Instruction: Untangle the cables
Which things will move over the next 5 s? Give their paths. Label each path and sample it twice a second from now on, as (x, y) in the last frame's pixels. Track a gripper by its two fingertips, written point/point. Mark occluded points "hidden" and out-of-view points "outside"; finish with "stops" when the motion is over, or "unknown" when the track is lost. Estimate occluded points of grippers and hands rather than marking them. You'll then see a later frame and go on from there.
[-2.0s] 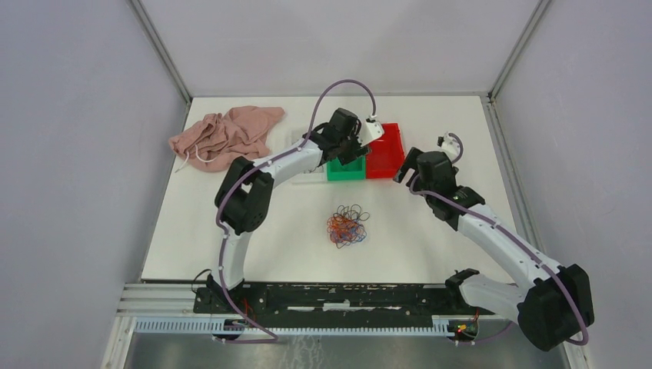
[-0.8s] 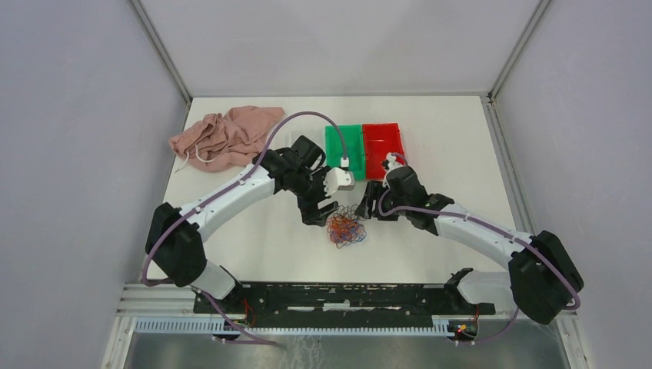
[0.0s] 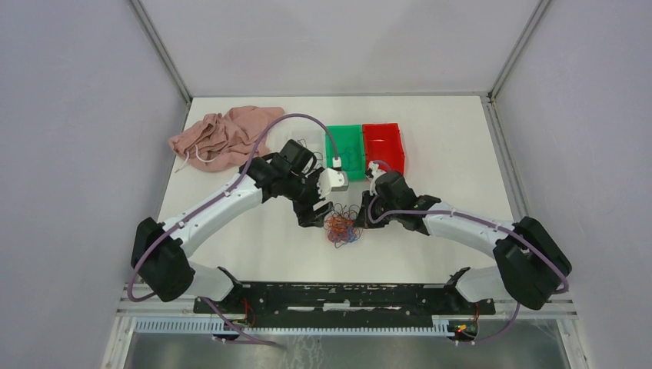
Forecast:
blue cable: (346, 227) (342, 217) (330, 221) (332, 221) (332, 215) (336, 203) (341, 187) (349, 172) (362, 150) stops
blue cable: (346, 226) (343, 218) (332, 225) (335, 226) (333, 221) (334, 214) (341, 205) (345, 201) (351, 211) stops
orange cable: (339, 226) (338, 219) (331, 228) (333, 232) (329, 224) (329, 221) (336, 214) (338, 212) (338, 218) stops
orange cable: (341, 228) (340, 221) (334, 230) (336, 235) (332, 229) (331, 224) (339, 218) (341, 215) (342, 219) stops
black cable: (344, 223) (342, 219) (336, 232) (338, 238) (336, 234) (337, 229) (340, 229) (339, 239) (333, 244) stops
robot's left gripper: (319, 203)/(323, 225) (324, 193)/(326, 212) (330, 202)/(329, 215) (332, 208)/(332, 209) (332, 196)/(332, 196) (339, 177)/(339, 177) (349, 161)/(349, 161) (355, 148)/(355, 148) (350, 122)/(350, 122) (350, 111)/(350, 111) (360, 126)/(360, 126)
robot's right gripper: (354, 224)/(354, 224) (343, 206)/(343, 206) (334, 207)/(334, 207) (332, 210)/(332, 210) (344, 193)/(357, 188) (349, 202)/(361, 194) (331, 193)/(345, 185) (334, 188)/(348, 184) (344, 206)/(357, 204) (350, 207)/(365, 205) (382, 174)/(403, 178)

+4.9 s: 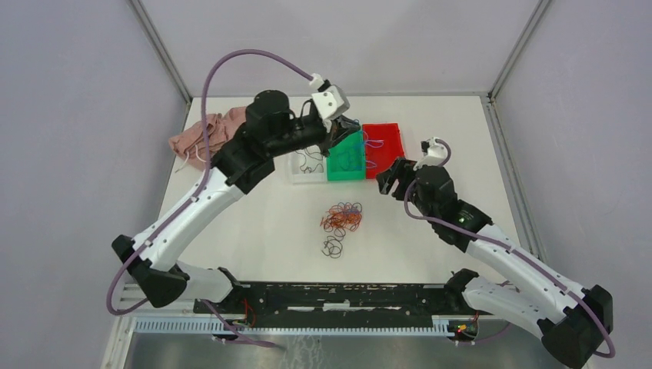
blue cable: (367, 147) (350, 156) stops
robot's left gripper: (360, 125)/(360, 125) (353, 128)/(353, 128) (343, 133)/(343, 133) (342, 143)/(345, 147) (342, 117)/(354, 137) (341, 142)/(350, 160) (330, 162)/(337, 183) (319, 164)/(327, 185) stops
robot's right gripper: (378, 174)/(399, 178) (399, 177)/(420, 184) (402, 178)/(424, 185) (401, 180)/(422, 187) (398, 181)/(419, 188) (392, 185)/(412, 191) (364, 202)/(378, 206) (347, 200)/(356, 203) (350, 200)/(350, 200) (352, 198)/(364, 201) (356, 204)/(356, 204)

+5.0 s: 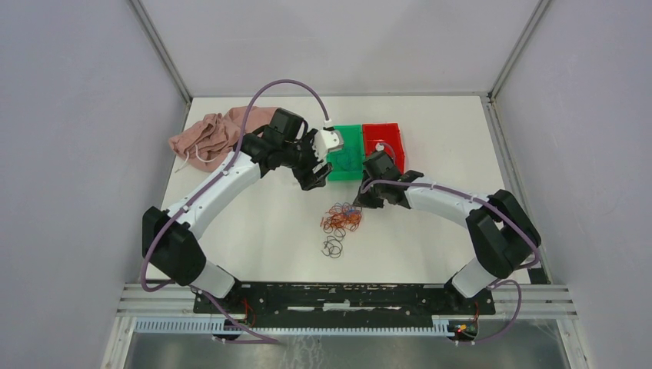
blue cable: (350, 210) (337, 201) (331, 200) (328, 198) (327, 195) (327, 196) (326, 197) (327, 199) (327, 200) (332, 195) (333, 180)
orange cable: (338, 218) (334, 215) (331, 216) (330, 216) (329, 214) (328, 217) (327, 219) (328, 218) (328, 222) (330, 228) (333, 231)
orange cable: (344, 219) (337, 218) (333, 220) (332, 221) (332, 220) (331, 222) (331, 223) (331, 223) (331, 225) (332, 231) (334, 234)
robot's left gripper: (317, 163)/(325, 184) (315, 162)/(323, 184) (319, 179)/(324, 201) (323, 180)/(325, 186) (327, 181)/(327, 181) (325, 184)/(325, 184) (328, 186)/(328, 186) (328, 185)/(328, 185) (331, 184)/(331, 184) (338, 160)/(338, 160) (332, 133)/(332, 133)
robot's right gripper: (355, 203)/(355, 203) (341, 181)/(341, 181) (333, 178)/(333, 178) (328, 180)/(328, 180) (332, 178)/(341, 176) (334, 176)/(349, 176) (313, 196)/(326, 190) (321, 197)/(333, 190) (309, 204)/(322, 198) (308, 205)/(323, 202) (321, 221)/(337, 219)

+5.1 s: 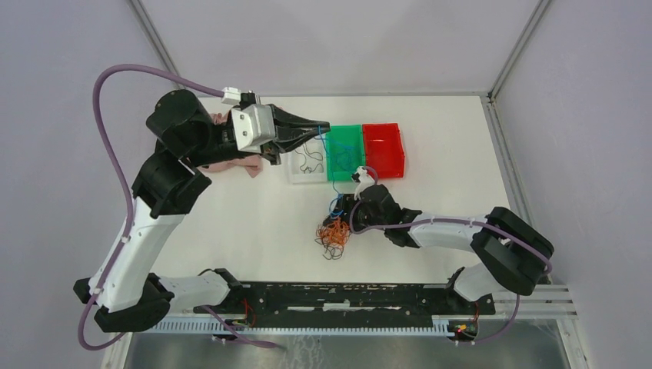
blue cable: (332, 175) (310, 136) (287, 119) (264, 102) (282, 93) (304, 71) (308, 116) (348, 128) (349, 143) (347, 156) (346, 158)
orange cable: (333, 231) (332, 219) (323, 213) (314, 207) (319, 208) (309, 238) (301, 242) stops
robot's left gripper: (331, 126)/(331, 126) (298, 69)/(298, 69) outside outside outside (280, 9)/(280, 9) (302, 43)/(302, 43) (337, 85)/(337, 85) (342, 105)/(342, 105) (349, 122)/(349, 122) (349, 141)/(350, 143)
robot's right gripper: (324, 223)/(339, 221) (338, 227)/(344, 227) (340, 225)/(344, 225) (341, 223)/(341, 223) (334, 196)/(352, 188) (322, 209)/(334, 188) (336, 198)/(354, 183) (379, 188)/(404, 188) (398, 183)/(421, 189) (404, 183)/(427, 189) (407, 184)/(430, 190)

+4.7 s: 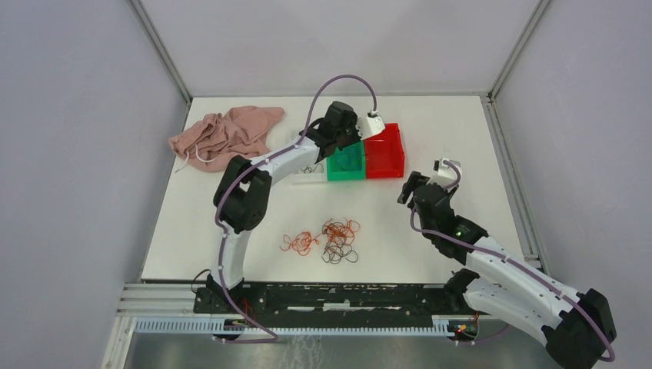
orange cable: (301, 243) (301, 243) (301, 243) (301, 243) (301, 243) (301, 243) (303, 239) (311, 212) (315, 200) (315, 184) (316, 170)
robot's left gripper: (350, 133)/(350, 133) (348, 127)/(354, 144) (338, 121)/(344, 146) (304, 153)/(311, 178) (285, 216)/(284, 237) (290, 227)/(285, 243) (291, 238)/(291, 238) (302, 192)/(302, 192) (307, 185)/(307, 185) (309, 170)/(309, 170) (305, 131)/(305, 131)
robot's right gripper: (406, 184)/(429, 190) (408, 183)/(431, 189) (406, 182)/(429, 188) (366, 199)/(386, 197) (348, 202)/(367, 199) (348, 200)/(366, 198) (349, 199)/(367, 198) (335, 195)/(353, 190) (311, 202)/(323, 185) (302, 199)/(310, 188) (317, 208)/(323, 203)

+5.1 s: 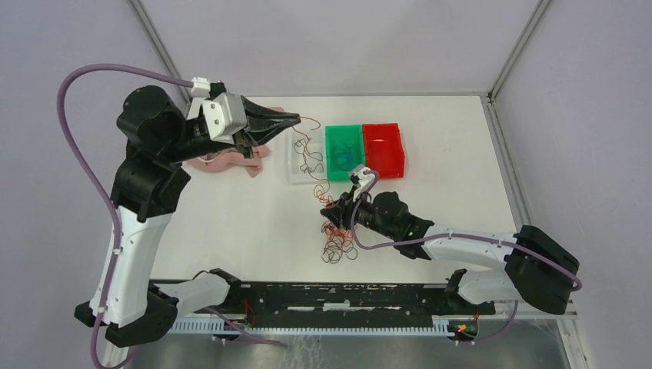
orange cable: (316, 167) (299, 138) (231, 51) (249, 70) (276, 88) (319, 105) (359, 119) (389, 127) (383, 146) (384, 155) (384, 156)
robot's left gripper: (301, 117)/(301, 117) (265, 44)/(265, 44) outside outside (254, 26)/(254, 26) (296, 57)/(296, 57) (366, 81)/(366, 81) (396, 80)/(396, 80) (394, 106)/(394, 106) (390, 136)/(390, 136) (381, 122)/(389, 146)
robot's right gripper: (321, 210)/(326, 205) (328, 222)/(337, 217) (340, 227)/(340, 227) (342, 224)/(346, 222) (340, 209)/(352, 202) (365, 179)/(387, 176) (409, 166)/(429, 173) (427, 167)/(447, 176) (432, 171)/(452, 181) (436, 171)/(455, 182) (429, 174)/(449, 184)

